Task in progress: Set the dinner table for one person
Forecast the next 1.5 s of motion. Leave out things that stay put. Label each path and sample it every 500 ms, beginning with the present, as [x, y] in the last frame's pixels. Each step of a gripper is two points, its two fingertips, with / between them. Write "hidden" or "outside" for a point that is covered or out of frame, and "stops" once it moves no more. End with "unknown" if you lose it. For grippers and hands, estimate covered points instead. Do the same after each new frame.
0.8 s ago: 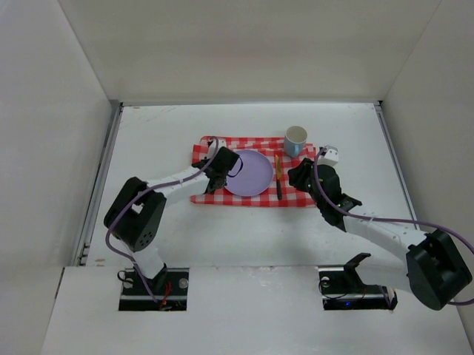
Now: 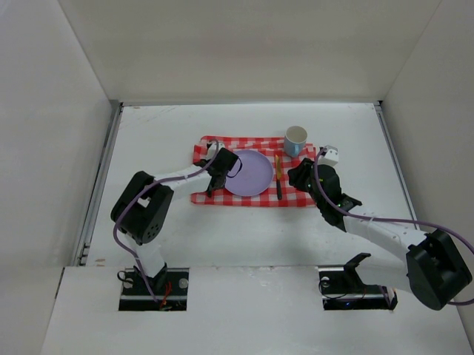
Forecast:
robot's left gripper: [205, 183]/[213, 183] [196, 175]/[208, 173] [162, 197]/[174, 189] [157, 204]/[167, 195]
robot's right gripper: [289, 170]/[296, 172] [296, 171]/[297, 171] [319, 167]/[328, 172] [320, 167]/[327, 173]

